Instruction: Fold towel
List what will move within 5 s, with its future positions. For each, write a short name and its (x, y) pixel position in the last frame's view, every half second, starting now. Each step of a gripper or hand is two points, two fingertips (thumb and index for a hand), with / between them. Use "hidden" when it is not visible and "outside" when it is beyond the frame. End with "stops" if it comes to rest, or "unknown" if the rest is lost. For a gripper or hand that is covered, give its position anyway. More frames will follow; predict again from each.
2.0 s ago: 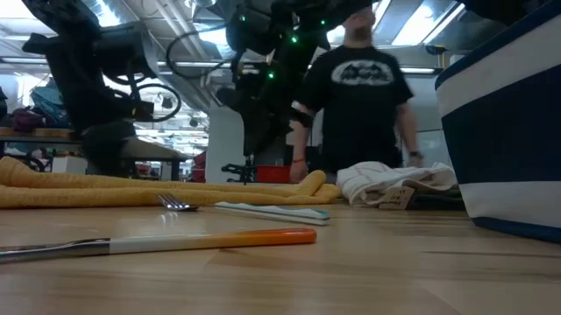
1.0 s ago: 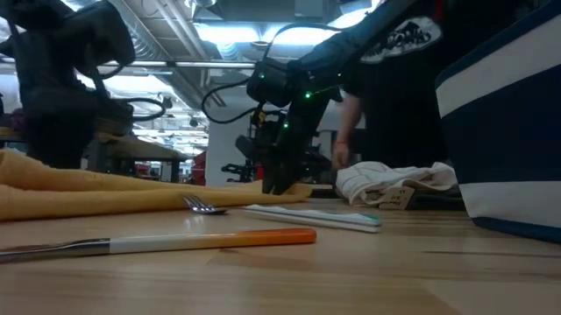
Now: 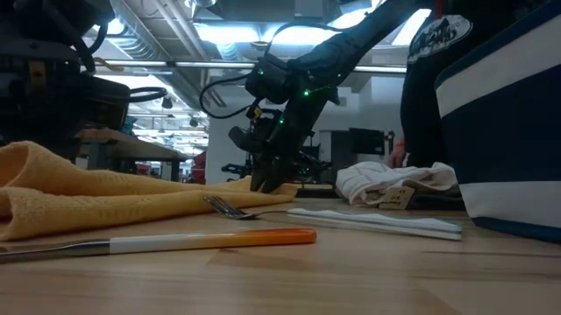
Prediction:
yellow towel: (114, 195) (114, 195) (114, 195) (114, 195) (122, 198) (130, 201) stops
white-handled fork: (333, 219) (333, 219) (333, 219) (333, 219) (360, 220) (380, 221) stops
human hand on the left: (400, 164)/(393, 170) (403, 164)/(395, 170) (406, 164)/(398, 170) (374, 144)/(367, 152) (354, 99)/(345, 103) (381, 129)/(371, 132) (409, 166)/(401, 170) (405, 168)/(398, 173) (389, 167)/(382, 173) (379, 167)/(372, 173) (389, 168)/(383, 174)
robot's left gripper: (52, 200)/(52, 198) (54, 200)/(53, 198) (85, 174)/(85, 173) (36, 203)/(35, 202) (28, 212)/(27, 210) (58, 221)/(57, 219) (99, 154)/(98, 152) (115, 81)/(113, 78) (115, 72)/(113, 68) (118, 83)/(92, 51) (63, 60)/outside
robot's right gripper: (252, 192)/(262, 194) (252, 192)/(262, 194) (249, 186)/(259, 190) (263, 200)/(273, 201) (251, 202)/(261, 203) (243, 197)/(252, 199) (227, 156)/(236, 159) (213, 97)/(220, 102) (207, 66)/(213, 74) (207, 52)/(212, 62) (204, 48)/(208, 59)

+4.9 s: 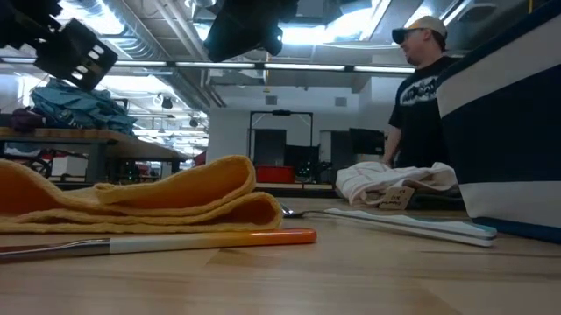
yellow towel: (131, 200) (131, 200) (131, 200) (131, 200) (131, 200) (131, 201) (131, 203) (131, 204) (126, 201) (116, 156) (118, 134)
human hand on the left: (389, 168)/(383, 174) outside outside outside outside (371, 169)/(363, 175) (406, 169)/(398, 174) (411, 169)/(404, 174) (425, 170)/(417, 176) outside outside
robot's left gripper: (72, 63)/(7, 22) (61, 60)/outside (63, 60)/outside (61, 62)/outside (8, 143)/outside outside (14, 218)/outside outside outside outside (2, 112)/(2, 112)
robot's right gripper: (207, 47)/(211, 58) outside/(161, 11) outside/(158, 8) outside/(169, 27) (242, 68)/(216, 74) (264, 204)/(225, 187) (266, 231)/(226, 211) (269, 233)/(230, 218) (248, 225)/(245, 224) (195, 125)/(195, 125) (192, 94)/(192, 94)

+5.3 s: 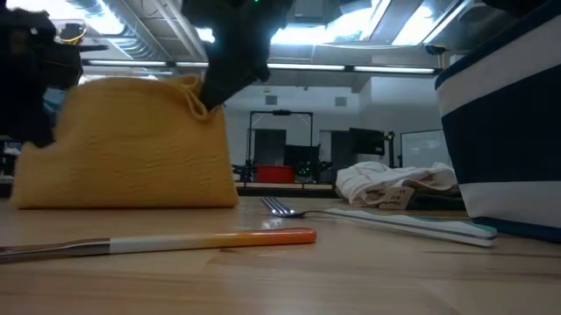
yellow towel: (130, 148) (145, 167) (142, 174) (139, 181) (137, 187) (129, 187) (123, 187) stops
robot's left gripper: (47, 149)/(47, 149) (81, 154)/(81, 154) (86, 162)/(89, 161) (91, 164)/(103, 163) (87, 170)/(91, 172) (47, 190)/(47, 190) outside (28, 189)/(23, 187) (63, 178)/(64, 176) (71, 175)/(73, 172) (71, 175)/(73, 172)
robot's right gripper: (203, 109)/(203, 109) (221, 144)/(222, 144) (210, 149)/(213, 149) (210, 147)/(224, 144) (188, 139)/(200, 145) (163, 126)/(184, 136) (166, 129)/(188, 136) (164, 128)/(183, 132) (186, 138)/(204, 147) (179, 159)/(196, 168) (192, 165)/(194, 166)

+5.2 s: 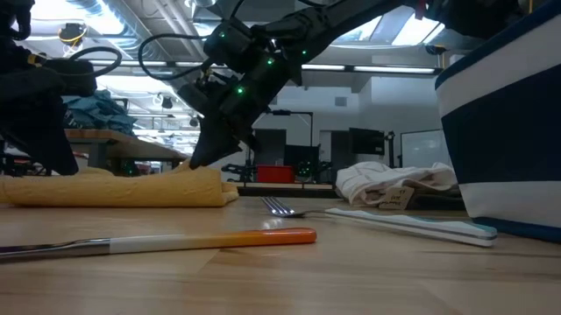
yellow towel: (123, 187) (148, 184) (180, 186) (187, 187) (187, 188) (187, 188) (187, 188) (187, 188) (189, 189) (183, 186) (152, 160)
white-handled fork: (381, 221) (381, 221) (381, 221) (381, 221) (381, 221) (381, 221) (381, 221) (381, 221) (381, 221) (386, 222) (410, 226)
robot's left gripper: (71, 175)/(73, 172) (71, 175)/(74, 173) (77, 172)/(79, 170) (78, 171)/(79, 170) (84, 166)/(76, 162) (87, 158)/(65, 152) (125, 167)/(107, 174) (145, 201)/(133, 213) (137, 206)/(135, 210) (113, 210)/(113, 210) (6, 109)/(5, 108)
robot's right gripper: (192, 166)/(194, 167) (208, 160)/(208, 160) (234, 153)/(234, 153) (236, 172)/(244, 171) (218, 174)/(231, 174) (219, 177)/(222, 170) (248, 187)/(245, 177) (250, 202)/(246, 191) (248, 208)/(246, 205) (259, 207)/(259, 207) (255, 152)/(254, 152)

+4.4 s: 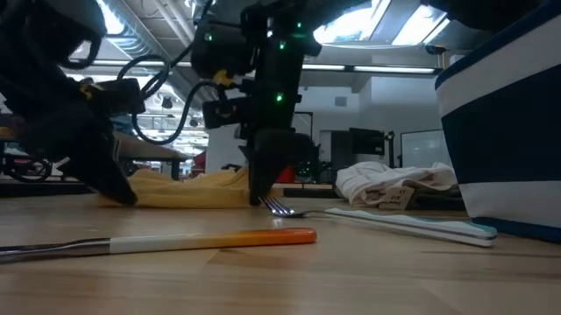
yellow towel: (189, 191) (158, 165) (127, 140) (139, 154) (156, 164) (147, 150) (137, 136) (130, 120) (125, 113) (128, 130) (134, 141)
white-handled fork: (381, 221) (405, 225) (430, 228) stops
robot's left gripper: (125, 211)/(125, 212) (24, 140)/(24, 139) (44, 77)/(44, 77) (76, 116)/(76, 116) (101, 134)/(102, 133) (123, 99)/(123, 98) (85, 59)/(85, 59) outside outside (66, 64)/(66, 64) (74, 78)/(74, 78)
robot's right gripper: (255, 210)/(255, 209) (254, 172)/(253, 172) (226, 97)/(226, 97) (207, 104)/(208, 104) (206, 124)/(206, 124) (233, 126)/(233, 126) (252, 116)/(252, 116) (260, 71)/(259, 71) (210, 32)/(210, 32) (207, 75)/(207, 75) (197, 86)/(198, 86)

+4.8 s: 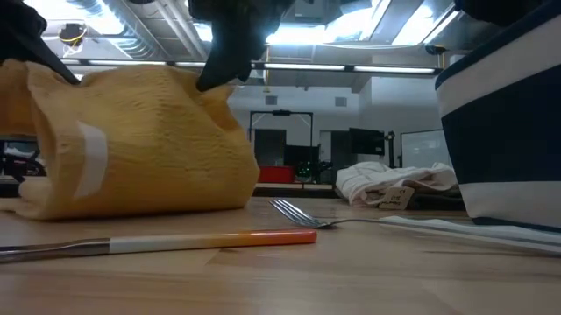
yellow towel: (136, 147) (131, 132) (127, 121) (125, 124) (120, 137) (116, 162) (116, 172) (116, 175) (116, 184) stops
robot's left gripper: (73, 85)/(73, 85) (74, 54)/(74, 54) outside outside outside outside (5, 150)/(8, 148) (9, 149)/(13, 146) (11, 150)/(13, 147) (10, 154)/(14, 144) (65, 150)/(80, 136)
robot's right gripper: (200, 87)/(201, 87) (204, 101)/(204, 102) (248, 78)/(248, 79) (240, 22)/(239, 24) (190, 51)/(189, 57) (173, 101)/(172, 102) (162, 91)/(161, 91) (155, 144)/(154, 144) (170, 174)/(169, 174) (169, 174)/(169, 174) (180, 176)/(180, 176)

